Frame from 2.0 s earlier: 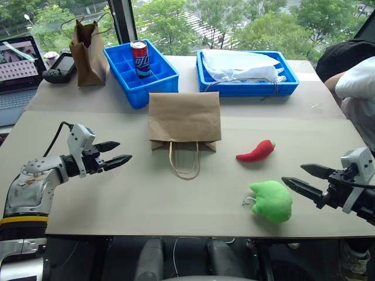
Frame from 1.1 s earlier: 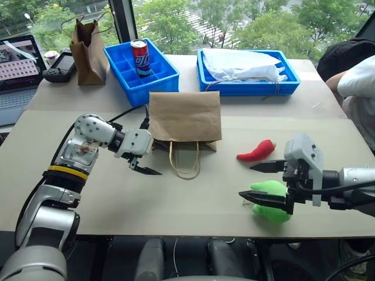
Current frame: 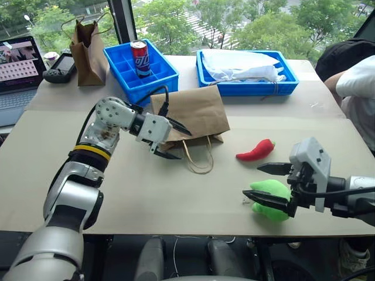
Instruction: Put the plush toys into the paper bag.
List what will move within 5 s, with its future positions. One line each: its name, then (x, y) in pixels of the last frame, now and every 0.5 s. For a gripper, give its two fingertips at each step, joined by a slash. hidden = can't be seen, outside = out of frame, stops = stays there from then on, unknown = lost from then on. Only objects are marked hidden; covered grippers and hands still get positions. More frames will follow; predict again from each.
brown paper bag: (190, 119) (192, 119) (194, 123) (197, 130) (196, 135) (187, 129) (187, 129) (191, 126) (190, 126) (188, 128) (184, 129)
green plush toy: (272, 201) (272, 201) (272, 201) (272, 201) (272, 201) (272, 201) (272, 201) (272, 201) (271, 203) (238, 159) (189, 143)
left gripper: (192, 135)/(182, 159) (192, 146)/(191, 149) (197, 139)/(196, 141) (200, 134)/(199, 136) (200, 129)/(200, 132) (179, 93)/(178, 95) (179, 91)/(178, 94) (186, 107)/(186, 109) (187, 108)/(186, 109) (189, 108)/(189, 110) (192, 110)/(191, 112)
right gripper: (257, 168)/(242, 192) (261, 166)/(244, 189) (238, 166)/(228, 182) (214, 162)/(210, 170) (196, 162)/(196, 164) (196, 162)/(195, 164) (197, 163)/(196, 165) (236, 153)/(227, 162) (267, 197)/(263, 203) (236, 152)/(233, 155) (188, 134)/(185, 136)

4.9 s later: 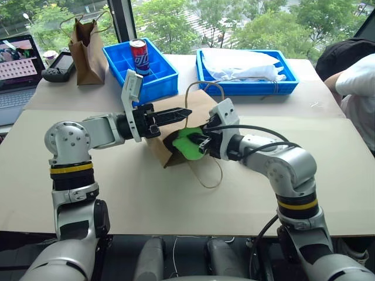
brown paper bag: (185, 129) (177, 131) (178, 133) (180, 133) (180, 133) (180, 133) (180, 133) (179, 132) (178, 131) (180, 129) (189, 138)
green plush toy: (190, 143) (184, 140) (179, 140) (177, 141) (177, 141) (177, 140) (177, 140) (178, 139) (179, 136) (175, 130) hidden
red chili pepper plush toy: hidden (257, 152) (257, 152) (256, 152) (247, 149) (201, 147) (194, 150) (191, 147) (193, 141) (195, 123) (200, 117)
left gripper: (192, 111)/(192, 112) (191, 109)/(191, 110) (190, 111)/(189, 113) (190, 113)/(189, 115) (191, 113)/(191, 115) (194, 110)/(193, 112) (191, 112)/(191, 114) (192, 109)/(192, 110) (191, 103)/(190, 105) (178, 92)/(177, 94) (177, 84)/(176, 86)
right gripper: (189, 134)/(186, 136) (183, 133)/(180, 136) (218, 134)/(203, 140) (253, 140)/(241, 147) (255, 143)/(251, 146) (211, 139)/(206, 143) (226, 140)/(213, 150) (224, 155)/(210, 170) (220, 159)/(214, 167) (221, 117)/(219, 120) (221, 98)/(220, 100)

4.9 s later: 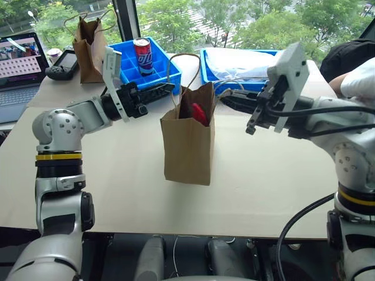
brown paper bag: (188, 138) (192, 139) (188, 146) (188, 146) (188, 146) (187, 146) (188, 146) (187, 146) (188, 146) (190, 148) (195, 151)
red chili pepper plush toy: (200, 117) hidden (218, 124) (218, 124) (218, 124) hidden hidden hidden hidden hidden hidden
left gripper: (175, 85)/(175, 87) (183, 80)/(183, 82) (178, 107)/(178, 109) (155, 95)/(152, 109) (129, 139)/(128, 160) (146, 149)/(149, 170) (127, 144)/(133, 163) (136, 140)/(142, 159) (160, 148)/(167, 165) (170, 150)/(182, 166) (175, 155)/(175, 157)
right gripper: (221, 97)/(220, 100) (220, 102)/(219, 104) (216, 121)/(209, 133) (236, 60)/(222, 90) (253, 153)/(247, 166) (203, 153)/(200, 158) (192, 159)/(191, 161) (192, 158)/(192, 159) (183, 154)/(183, 156) (175, 154)/(175, 156) (177, 153)/(176, 155)

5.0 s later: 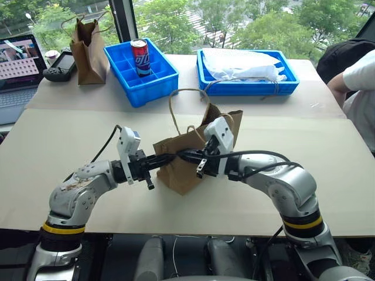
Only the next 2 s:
brown paper bag: (195, 151) (205, 160) (207, 169) (198, 173) (195, 172)
left gripper: (175, 155)/(175, 157) (176, 152)/(176, 155) (173, 155)/(174, 158) (160, 154)/(159, 164) (134, 140)/(133, 159)
right gripper: (177, 153)/(176, 155) (240, 170)/(239, 171) (277, 176)/(277, 177) (280, 169)/(280, 171) (288, 170)/(288, 172)

